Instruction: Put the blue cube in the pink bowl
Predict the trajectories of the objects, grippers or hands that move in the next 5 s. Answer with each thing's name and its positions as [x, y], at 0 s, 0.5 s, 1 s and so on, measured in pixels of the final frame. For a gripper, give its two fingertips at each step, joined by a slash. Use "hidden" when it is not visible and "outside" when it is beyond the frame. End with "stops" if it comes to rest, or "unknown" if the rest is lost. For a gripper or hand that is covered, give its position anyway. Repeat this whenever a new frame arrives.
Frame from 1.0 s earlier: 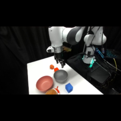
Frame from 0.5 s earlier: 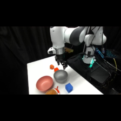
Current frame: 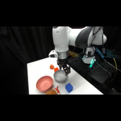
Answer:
blue cube: [69, 88] [69, 88] [69, 88] [69, 88] [69, 88] [69, 88] [69, 88] [69, 87] [70, 84] [69, 78] [65, 72]
gripper: [61, 69]/[67, 75] [64, 76]/[70, 84] [67, 82]/[73, 90] [68, 83]/[73, 91] [67, 83]/[71, 91] [66, 83]/[71, 91] [67, 86]/[70, 91] [67, 86]/[70, 90] [69, 83]/[72, 87] [68, 77]/[71, 81] [63, 71]/[66, 75]

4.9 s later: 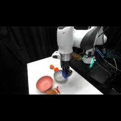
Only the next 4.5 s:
blue cube: [66, 74] [63, 69] [61, 66] [58, 65] [52, 66] [47, 69] [44, 72] [44, 76] [47, 84] [47, 84]
gripper: [64, 73]/[67, 76] [61, 68]/[64, 71] [60, 66]/[62, 68] [57, 65]/[58, 67] [52, 66]/[53, 68] [46, 68]/[47, 70] [44, 71]/[45, 74] [43, 74]/[44, 77] [44, 76]/[46, 82] [43, 75]/[45, 81]

